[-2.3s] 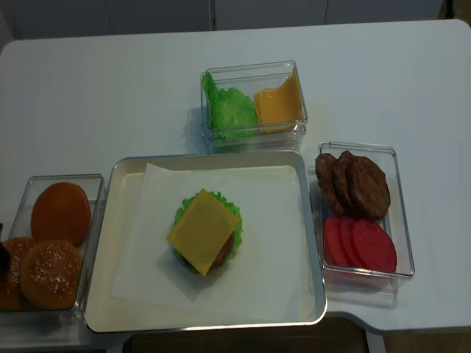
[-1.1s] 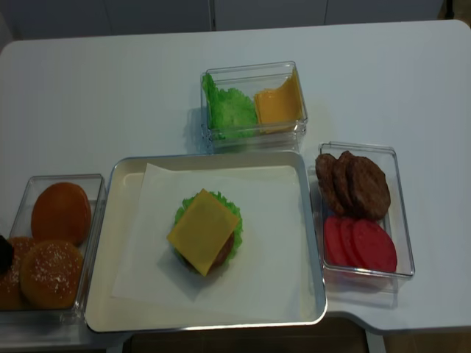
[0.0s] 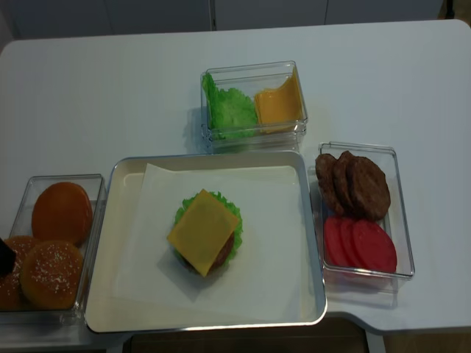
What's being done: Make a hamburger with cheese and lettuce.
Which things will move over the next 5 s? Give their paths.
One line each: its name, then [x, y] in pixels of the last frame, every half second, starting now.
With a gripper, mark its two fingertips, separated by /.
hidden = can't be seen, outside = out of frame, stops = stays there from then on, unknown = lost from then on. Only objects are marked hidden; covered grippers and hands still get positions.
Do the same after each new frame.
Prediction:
sesame top bun: [13, 272] [10, 267] [6, 262] [2, 258] [2, 240] [0, 175] [46, 130] [109, 139] [124, 144] [134, 156] [146, 169]
black robot gripper: [13, 263]/[0, 272] [9, 253]/[0, 263] [5, 244]/[0, 254] [1, 236]/[0, 246] [0, 220]/[0, 229] outside [38, 113]/[30, 119] [97, 126]/[89, 131] [113, 130]/[105, 136] [122, 140]/[115, 146] [133, 152]/[126, 159]

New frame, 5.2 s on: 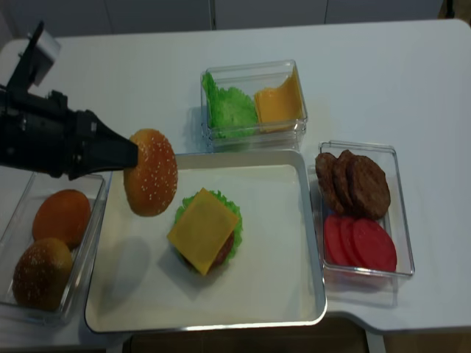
sesame top bun: [150, 173] [174, 177] [203, 193] [206, 203] [205, 215] [208, 211] [211, 208] [211, 213] [211, 215] [212, 215] [214, 210]
black robot gripper: [137, 156]/[130, 163] [161, 161]/[155, 168] [190, 177]/[184, 185] [194, 185]/[188, 193] [195, 196]/[188, 203] [197, 191]/[190, 199] [198, 188]/[192, 197] [196, 194]/[191, 202] [196, 196]/[190, 205] [196, 196]/[191, 205] [199, 192]/[193, 201]

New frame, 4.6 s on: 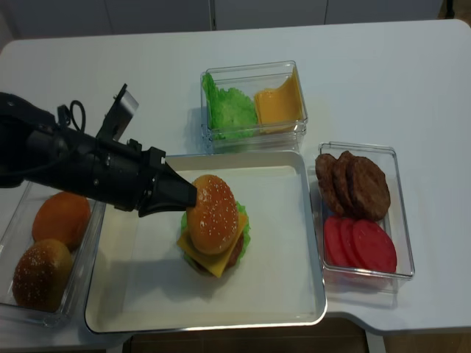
sesame top bun: [212, 215] [214, 210] [216, 205] [217, 201] [218, 205] [219, 209] [220, 213] [220, 217] stops
burger stack with cheese, patty and lettuce: [215, 235] [215, 234] [215, 234] [215, 234] [217, 235] [218, 237] [220, 238] [224, 238] stops
black robot gripper: [197, 196]/[191, 205] [199, 191]/[193, 200] [201, 186]/[195, 195] [203, 183]/[197, 191] [203, 187]/[197, 196] [203, 191]/[197, 201] [202, 197]/[197, 206] [199, 207]/[192, 215] [198, 211]/[191, 219] stops

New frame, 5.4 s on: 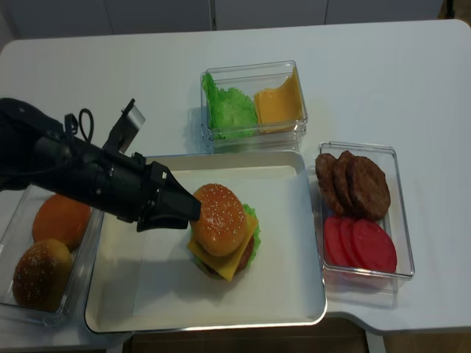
sesame top bun: [219, 220] [221, 222] [223, 224] [219, 231] stops
black robot gripper: [200, 211]/[188, 223] [204, 214]/[190, 227] [208, 218]/[192, 231] [204, 228]/[186, 241] [204, 225]/[181, 237] [194, 214]/[171, 227] [165, 200]/[140, 209] [113, 188]/[96, 202] [68, 191]/[61, 215] [44, 232]/[37, 258] [7, 295]/[3, 316]

